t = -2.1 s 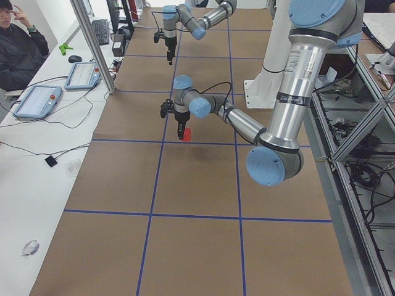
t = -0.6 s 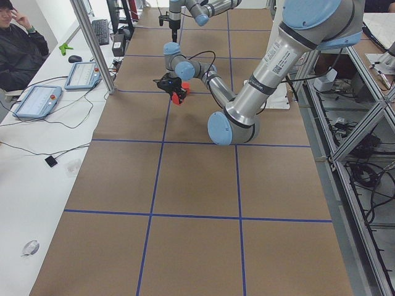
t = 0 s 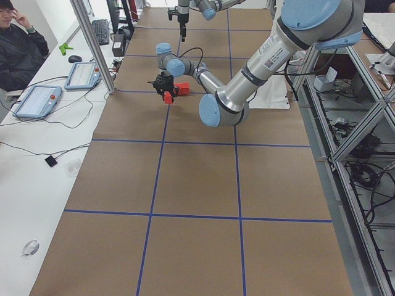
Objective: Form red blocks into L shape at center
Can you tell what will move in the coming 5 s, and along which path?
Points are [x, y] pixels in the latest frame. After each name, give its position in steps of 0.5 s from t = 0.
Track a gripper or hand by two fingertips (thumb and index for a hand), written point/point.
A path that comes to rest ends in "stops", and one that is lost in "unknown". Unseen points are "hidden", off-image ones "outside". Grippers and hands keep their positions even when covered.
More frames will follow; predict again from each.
red block: [168, 98] [171, 96] [173, 95] [173, 94] [174, 94] [175, 93] [176, 93] stops
robot's left gripper: [173, 102]/[165, 101] [175, 101]/[167, 100] [178, 98]/[170, 98] [178, 98]/[170, 98] [180, 96]/[172, 96] [180, 96]/[172, 96] stops

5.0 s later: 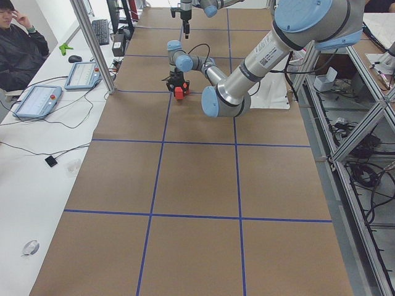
person's hand: [11, 14]/[12, 10] [11, 14]/[12, 10] [11, 14]/[12, 10] [11, 14]/[12, 10] [11, 14]/[12, 10] [11, 14]/[12, 10] [11, 15]/[11, 10] [11, 15]/[11, 10] [8, 19]/[8, 14] [5, 24]/[4, 19] [2, 29]/[1, 23]
robot's left gripper: [183, 97]/[176, 97] [183, 97]/[175, 97] [183, 96]/[175, 97] [183, 96]/[175, 97] [185, 96]/[174, 96] [183, 94]/[169, 94] [174, 91]/[160, 88] [170, 110]/[160, 101] [160, 144]/[160, 132] [148, 180]/[159, 163] [151, 192]/[163, 176]
robot's right gripper: [187, 39]/[185, 34] [187, 39]/[185, 34] [187, 39]/[185, 34] [187, 39]/[185, 34] [187, 39]/[185, 34] [187, 39]/[185, 34] [183, 33]/[182, 28] [179, 23]/[179, 18] [177, 20]/[178, 14] [182, 13]/[182, 7] [188, 7]/[189, 3]

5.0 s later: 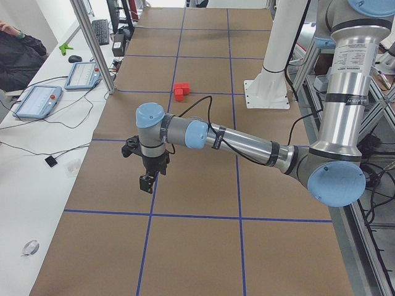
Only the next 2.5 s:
robot's left gripper: [150, 192]/[163, 175] [160, 198]/[168, 178] [166, 201]/[170, 180] [170, 212]/[175, 191] stops
robot's right gripper: [188, 8]/[189, 3] [194, 6]/[195, 2] [195, 4]/[196, 0] stops

